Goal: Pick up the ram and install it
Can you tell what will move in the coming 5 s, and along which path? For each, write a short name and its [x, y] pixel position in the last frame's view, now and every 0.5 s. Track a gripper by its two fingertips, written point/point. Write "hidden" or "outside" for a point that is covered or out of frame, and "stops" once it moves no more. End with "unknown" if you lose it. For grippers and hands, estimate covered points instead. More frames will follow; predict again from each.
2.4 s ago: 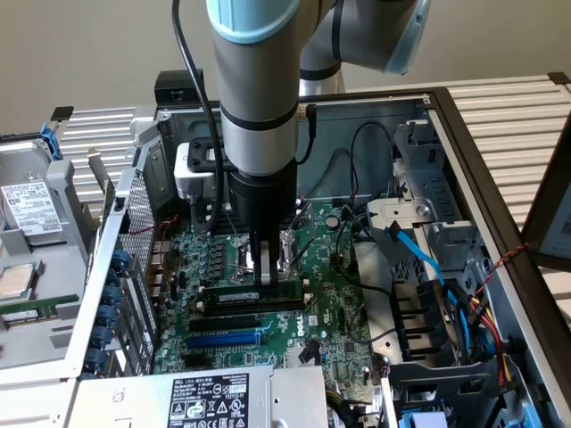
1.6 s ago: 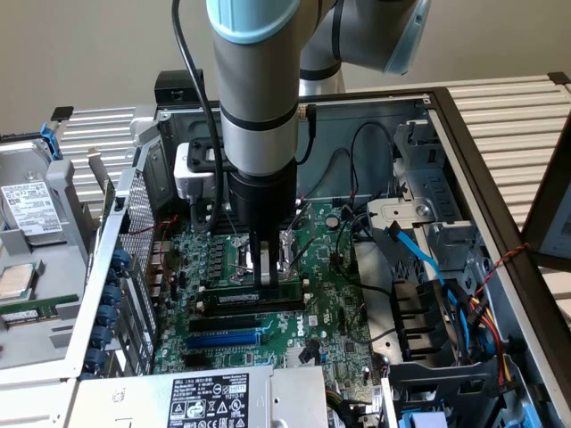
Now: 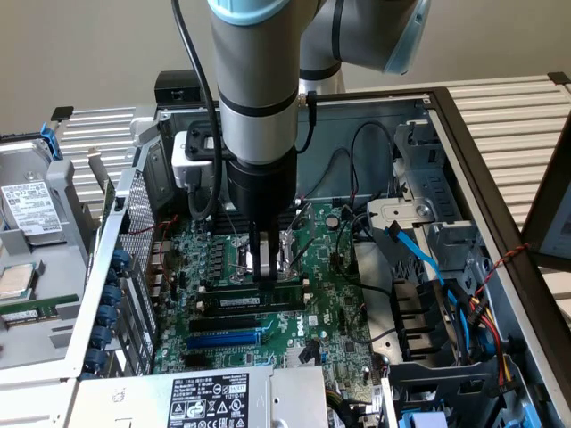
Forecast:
black two-finger gripper: [266, 291]/[266, 286] [266, 291]/[266, 286] [266, 291]/[266, 286] [266, 291]/[266, 286] [270, 291]/[270, 287] [274, 291]/[274, 287] [278, 292]/[278, 288] [272, 289]/[272, 286] [265, 287]/[265, 284] [259, 285]/[259, 282] [245, 286]/[245, 283]

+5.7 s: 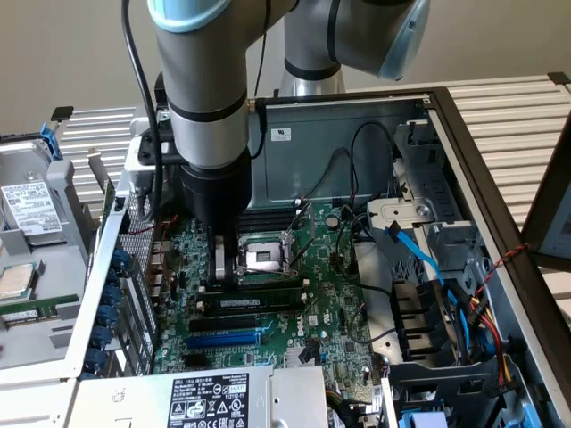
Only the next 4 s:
black two-finger gripper: [228, 292]/[228, 289] [228, 294]/[228, 290] [230, 293]/[230, 290] [236, 291]/[236, 287] [242, 289]/[242, 285] [247, 286]/[247, 283] stops

